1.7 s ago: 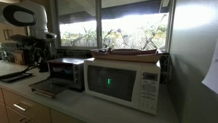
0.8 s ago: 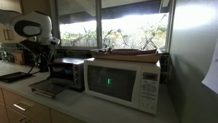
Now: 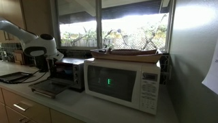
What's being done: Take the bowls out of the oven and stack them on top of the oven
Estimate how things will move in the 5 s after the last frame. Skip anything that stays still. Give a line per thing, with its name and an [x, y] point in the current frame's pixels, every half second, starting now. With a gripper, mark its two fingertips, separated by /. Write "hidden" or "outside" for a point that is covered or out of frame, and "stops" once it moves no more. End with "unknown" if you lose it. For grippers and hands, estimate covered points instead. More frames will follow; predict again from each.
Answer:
pink bowl: [58, 69] [58, 69] [58, 69] [58, 69] [58, 69] [58, 69] [56, 70] [49, 66] [42, 61] [45, 59] [51, 59]
gripper: [55, 72]/[53, 65] [55, 73]/[53, 65] [55, 75]/[55, 67] [57, 74]/[57, 67] [57, 74]/[57, 69] [58, 73]/[58, 71] [57, 74]/[57, 72] [51, 73]/[50, 72] [41, 68]/[40, 67] [49, 62]/[48, 61] [58, 61]/[57, 60]

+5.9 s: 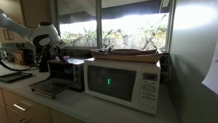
gripper: [64, 61]/[64, 57] [66, 58]/[65, 52] [61, 65]/[60, 57] [58, 70]/[56, 62] [60, 72]/[60, 64] [63, 77]/[65, 68] [62, 76]/[65, 67] [64, 77]/[66, 68] [65, 79]/[68, 70] [68, 79]/[70, 72] [70, 78]/[71, 73]

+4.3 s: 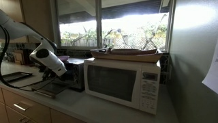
blue bowl: [68, 71] [68, 71] [68, 70] [66, 69] [65, 69] [63, 69] [62, 69] [61, 69] [60, 67] [59, 62] [58, 56]
gripper: [67, 80]/[69, 71] [70, 78]/[71, 73] [70, 77]/[71, 73] [71, 74]/[71, 71] [70, 72]/[70, 71] [67, 73]/[67, 73] [63, 74]/[63, 74] [63, 71]/[63, 71] [64, 69]/[64, 69] [58, 64]/[58, 64] [58, 55]/[58, 54]

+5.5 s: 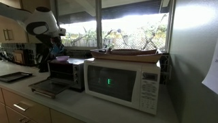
blue bowl: [57, 50] [59, 52] [62, 55] [64, 57] [64, 57] [64, 57] [64, 57] [64, 55] [64, 56] stops
gripper: [61, 50]/[61, 50] [67, 53]/[67, 53] [70, 53]/[67, 52] [73, 46]/[67, 43] [71, 48]/[66, 44] [72, 54]/[66, 51] [71, 56]/[68, 55] [70, 54]/[70, 54] [70, 54]/[69, 54] [70, 56]/[66, 54] [70, 56]/[67, 54]

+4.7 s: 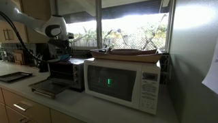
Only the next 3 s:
gripper: [71, 56]/[66, 54] [69, 55]/[67, 54] [68, 55]/[68, 55] [68, 56]/[68, 56] [70, 54]/[67, 53] [70, 43]/[63, 40] [62, 37]/[53, 33]

